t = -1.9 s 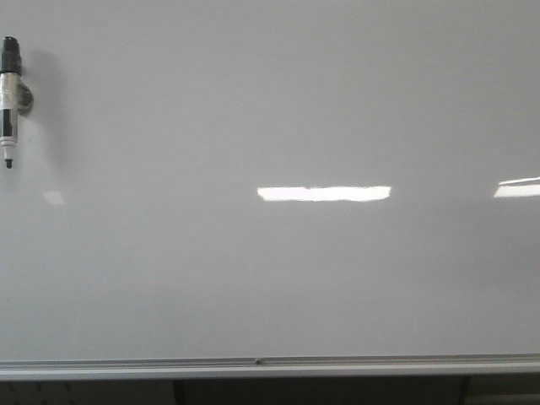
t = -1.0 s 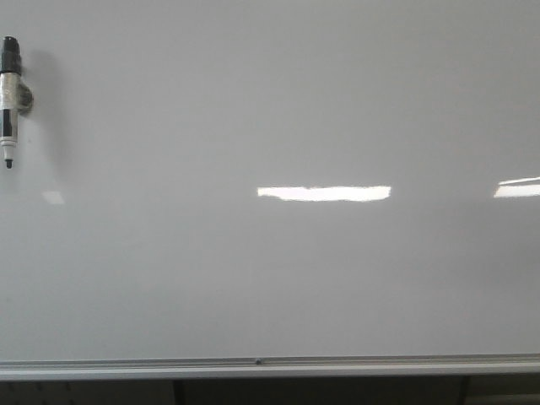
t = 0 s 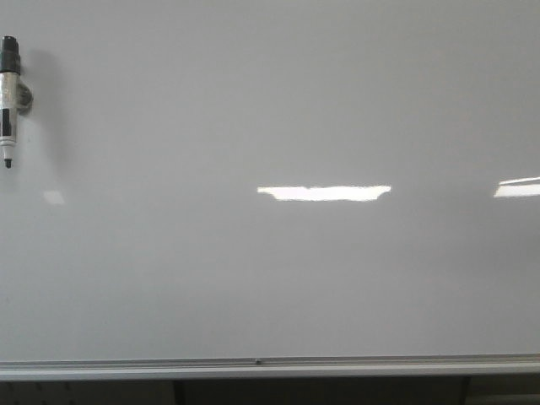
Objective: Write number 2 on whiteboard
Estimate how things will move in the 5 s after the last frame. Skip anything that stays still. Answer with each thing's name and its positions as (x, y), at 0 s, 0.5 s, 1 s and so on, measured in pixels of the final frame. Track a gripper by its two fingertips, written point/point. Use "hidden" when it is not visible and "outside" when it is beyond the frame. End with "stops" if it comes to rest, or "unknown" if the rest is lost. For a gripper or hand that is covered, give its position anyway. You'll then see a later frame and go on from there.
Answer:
black and white marker with taped magnet: (11, 100) (11, 100) (11, 100) (11, 100) (11, 100) (11, 100) (11, 100) (12, 100) (6, 76) (16, 30) (112, 19)
left gripper: outside outside outside outside outside outside (48, 91)/(53, 128) (52, 98)/(37, 134) outside (12, 37)/(4, 24) (85, 66)/(79, 47)

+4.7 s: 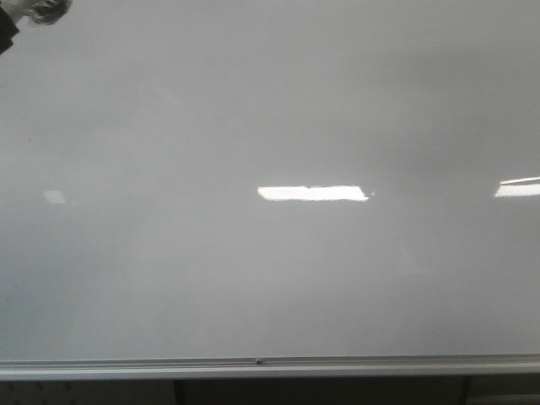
black and white marker with taped magnet: (24, 7) (170, 27) (256, 41) (256, 45) (259, 37) (276, 32) (362, 44) (469, 72) (525, 57) (500, 58) (479, 77)
left gripper: (12, 37)/(4, 24) (132, 85)/(127, 62) (204, 116)/(200, 86) (206, 121)/(202, 90) (210, 113)/(205, 82) (207, 95)/(201, 68) (187, 56)/(175, 40) outside outside outside outside
right gripper: outside outside (406, 31)/(359, 15) (343, 21)/(326, 18) (329, 18)/(321, 12) (341, 17)/(334, 9) (398, 19)/(390, 10) outside outside outside (462, 67)/(475, 84)

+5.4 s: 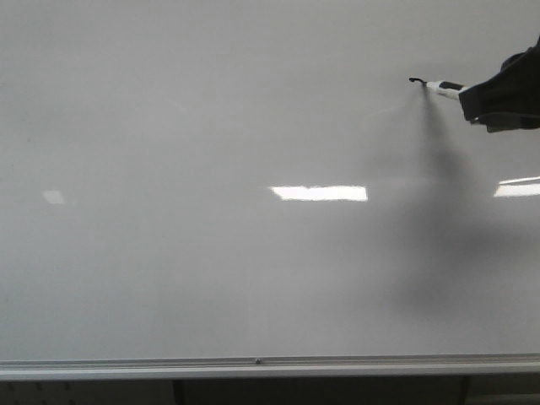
black and white marker with taped magnet: (488, 103) (471, 139) (492, 131) (466, 92) (434, 56) (433, 55) (426, 58) (353, 66) hidden hidden (15, 100)
left gripper: outside outside outside outside (239, 57)/(215, 44) (407, 116)/(371, 93) (392, 107)/(364, 94) (301, 105)/(283, 93) outside outside (40, 94)/(35, 116)
right gripper: (464, 105)/(484, 116) (454, 145)/(471, 157) (486, 135)/(501, 148) (502, 92)/(501, 76) (504, 53)/(489, 17) (502, 51)/(489, 15) (506, 51)/(477, 13) outside outside outside outside

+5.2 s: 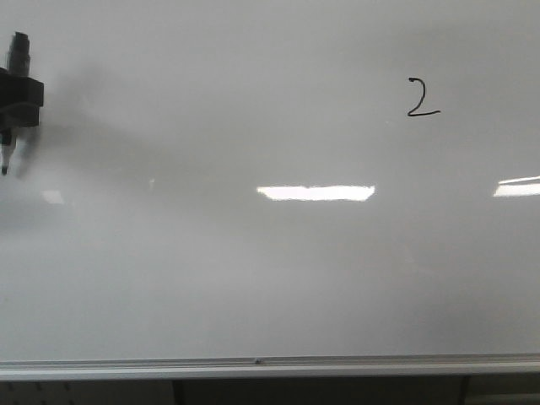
black and white marker with taped magnet: (15, 100) (16, 108) (17, 117) (18, 126) stops

